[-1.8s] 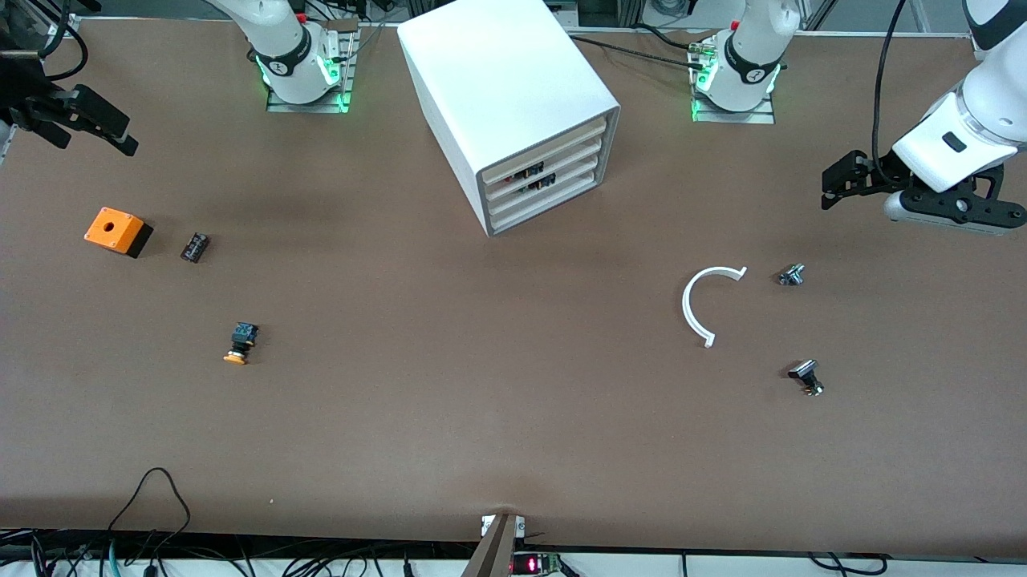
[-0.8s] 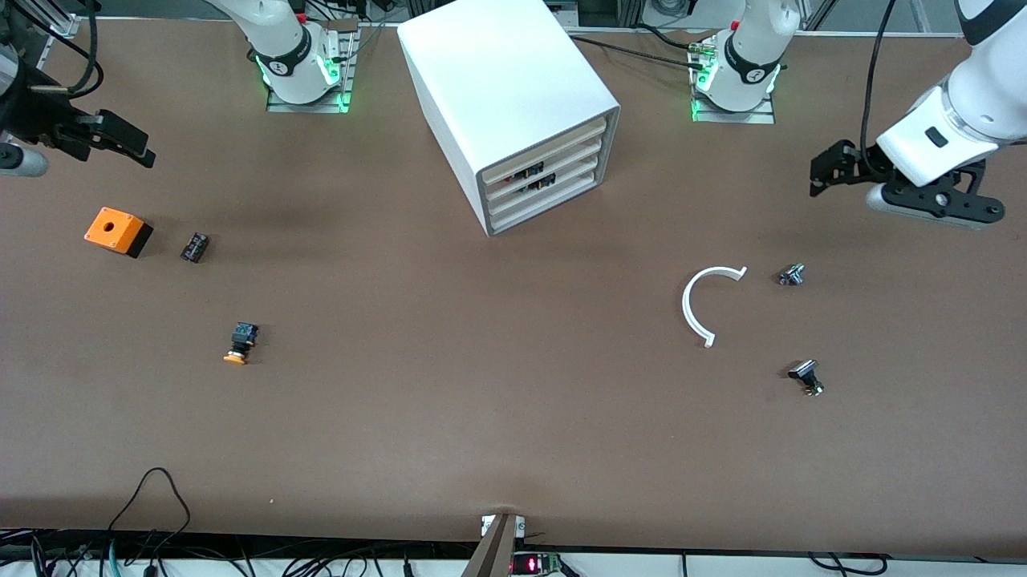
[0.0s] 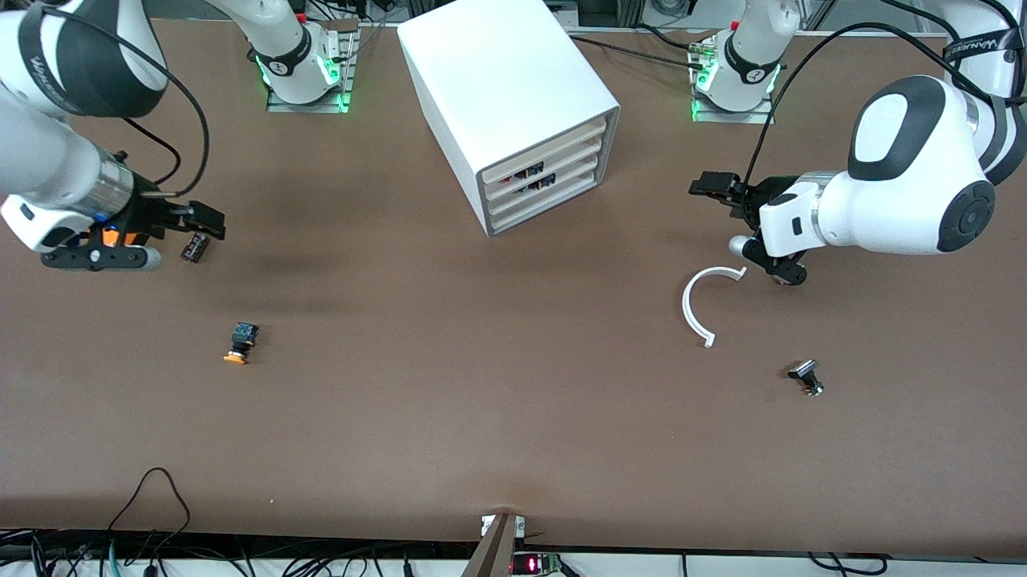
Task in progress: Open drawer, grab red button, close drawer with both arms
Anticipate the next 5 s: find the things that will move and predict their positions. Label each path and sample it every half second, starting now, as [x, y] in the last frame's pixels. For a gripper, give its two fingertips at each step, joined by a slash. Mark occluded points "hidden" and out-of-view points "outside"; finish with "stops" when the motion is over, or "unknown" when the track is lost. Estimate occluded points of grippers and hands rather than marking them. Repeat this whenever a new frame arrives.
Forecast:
white drawer: [520, 122] [520, 122] [520, 122] [520, 122] [520, 122] [520, 122] [521, 126] [539, 163] [557, 196] stops
red push button: [525, 173] [525, 173] [525, 173] [525, 173] [525, 173] [525, 173] [526, 177] [543, 211] [561, 244] stops
robot's left gripper: [692, 188]/[729, 210] [683, 185]/[714, 213] [634, 204]/[646, 232] [567, 175]/[573, 200] [559, 159]/[564, 178] [556, 160]/[557, 164] [557, 163]/[558, 168] [587, 212]/[588, 216] [597, 238]/[599, 242] [600, 244]/[605, 255] [627, 246]/[648, 266]
robot's right gripper: [164, 233]/[219, 234] [203, 252]/[254, 256] [245, 262]/[295, 273] [283, 271]/[330, 288] [288, 276]/[335, 293] [295, 282]/[341, 301] [299, 287]/[346, 308] [299, 291]/[347, 313] [304, 287]/[350, 312] [364, 282]/[406, 313] [449, 261]/[482, 299]

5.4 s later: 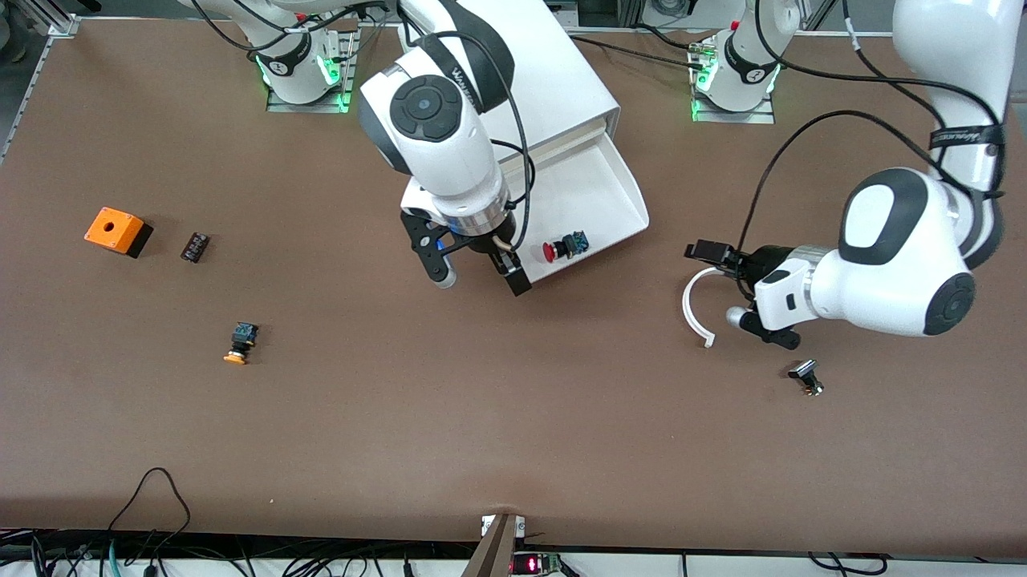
red push button: [565, 247] [565, 247] [565, 247] [565, 247] [565, 247] [564, 246] [508, 266] [431, 295] [362, 318] [307, 334] [293, 338]
robot's left gripper: [685, 251]/[720, 269] [769, 246]/[821, 265] [825, 254]/[884, 270] [826, 254]/[886, 270] [827, 255]/[886, 270] [825, 255]/[884, 269] [824, 255]/[883, 268] [781, 262]/[839, 265] [690, 292]/[741, 285] [613, 290]/[657, 275] [582, 269]/[623, 254]
robot's right gripper: [494, 246]/[518, 288] [537, 244]/[556, 286] [560, 238]/[579, 277] [565, 226]/[585, 264] [567, 229]/[579, 253] [570, 231]/[579, 247] [541, 244]/[553, 260] [457, 263]/[476, 275] [349, 296]/[370, 301] [295, 321]/[314, 321] [283, 327]/[301, 328]

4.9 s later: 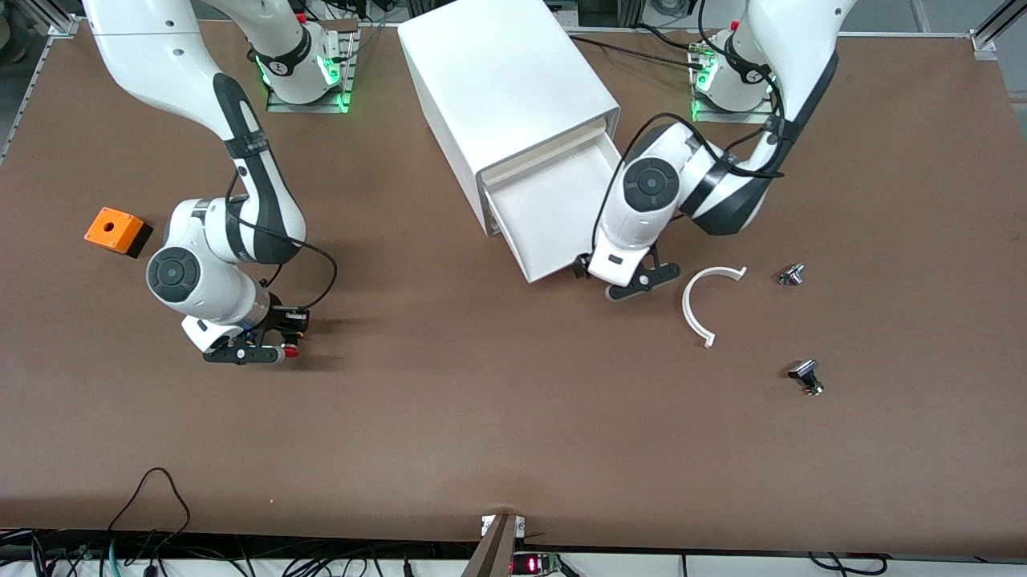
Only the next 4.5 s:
white drawer: [560, 199] [545, 171] [536, 152] [526, 133] [520, 122] stops
robot's left gripper: [587, 274]/[627, 258] [562, 241]/[603, 229] [543, 214]/[584, 202] [537, 201]/[578, 188] [531, 190]/[572, 179] [531, 191]/[572, 180] [588, 233]/[634, 225] [681, 252]/[737, 252] [775, 246]/[838, 257] [838, 236]/[903, 250]
robot's right gripper: [282, 326]/[301, 327] [288, 331]/[306, 332] [271, 336]/[310, 337] [238, 324]/[286, 324] [192, 307]/[247, 306] [150, 255]/[211, 257] [117, 227]/[180, 232] [114, 211]/[177, 216] [110, 210]/[173, 215] [103, 206]/[167, 210]

